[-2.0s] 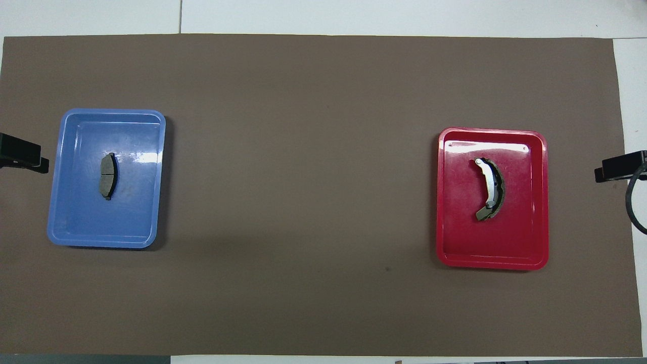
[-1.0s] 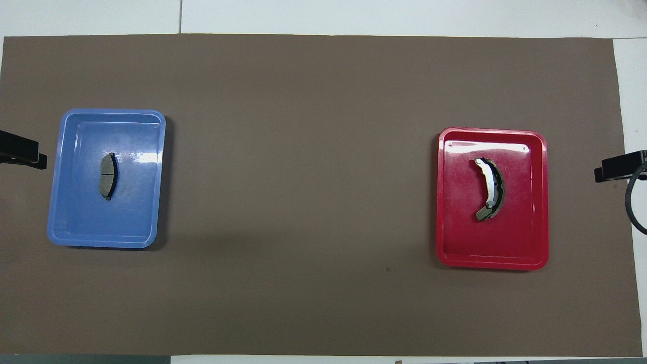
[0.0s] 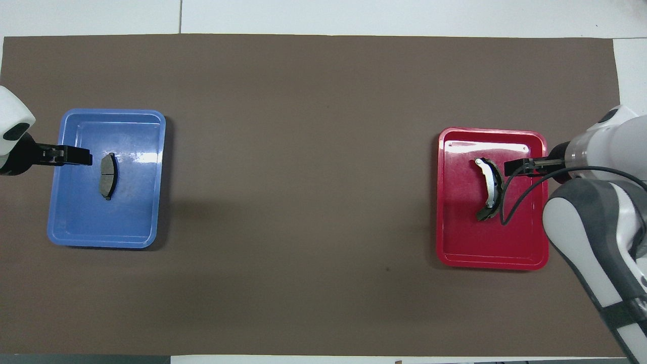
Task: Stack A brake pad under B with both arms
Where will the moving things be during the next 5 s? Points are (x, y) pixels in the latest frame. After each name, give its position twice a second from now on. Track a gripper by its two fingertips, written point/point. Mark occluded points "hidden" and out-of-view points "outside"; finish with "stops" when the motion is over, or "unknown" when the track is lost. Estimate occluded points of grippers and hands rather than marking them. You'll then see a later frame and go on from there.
small grey brake pad: (108, 176) (108, 176) (108, 176) (106, 176) (105, 175) (172, 173) (250, 183) (285, 190) stops
curved brake shoe with white rib: (490, 188) (490, 188) (490, 188) (491, 188) (492, 188) (493, 184) (500, 174) (509, 168) (513, 163) (460, 158) (359, 174)
robot's left gripper: (81, 157)/(36, 157) (93, 161)/(56, 160) (111, 166)/(79, 165) (109, 170)/(92, 170) (102, 171)/(88, 171) (172, 163)/(157, 164) (254, 172)/(239, 175) (291, 182)/(277, 185) (296, 177)/(269, 183) (245, 157)/(207, 164) (138, 145)/(96, 151)
robot's right gripper: (551, 169)/(509, 170) (518, 179)/(482, 181) (514, 183)/(482, 185) (509, 186)/(483, 188) (504, 186)/(484, 187) (502, 183)/(486, 184) (510, 172)/(493, 174) (524, 162)/(506, 164) (525, 161)/(507, 162) (480, 153)/(462, 156) (370, 173)/(351, 174)

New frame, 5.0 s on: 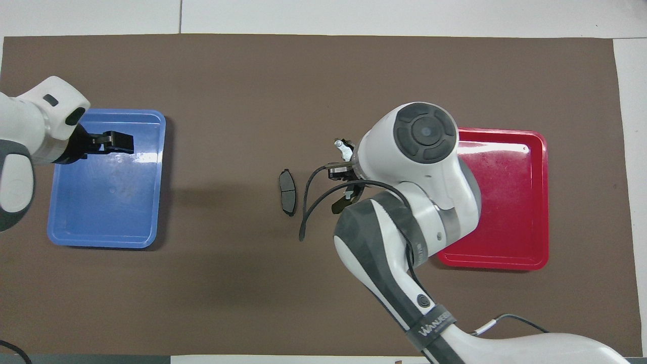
curved brake shoe with white rib: (350, 176) hidden hidden hidden hidden hidden (289, 195) stops
robot's left gripper: (129, 146)/(86, 151) (38, 143)/outside (22, 161)/outside (28, 164)/outside stops
robot's right gripper: (362, 174)/(344, 176) (308, 179)/(292, 181) (302, 186)/(286, 189) (303, 189)/(288, 193) (308, 189)/(285, 195) (341, 161)/(302, 170) (477, 132)/(431, 132) (620, 156)/(567, 154) outside/(607, 166) outside/(622, 175) outside/(629, 182)

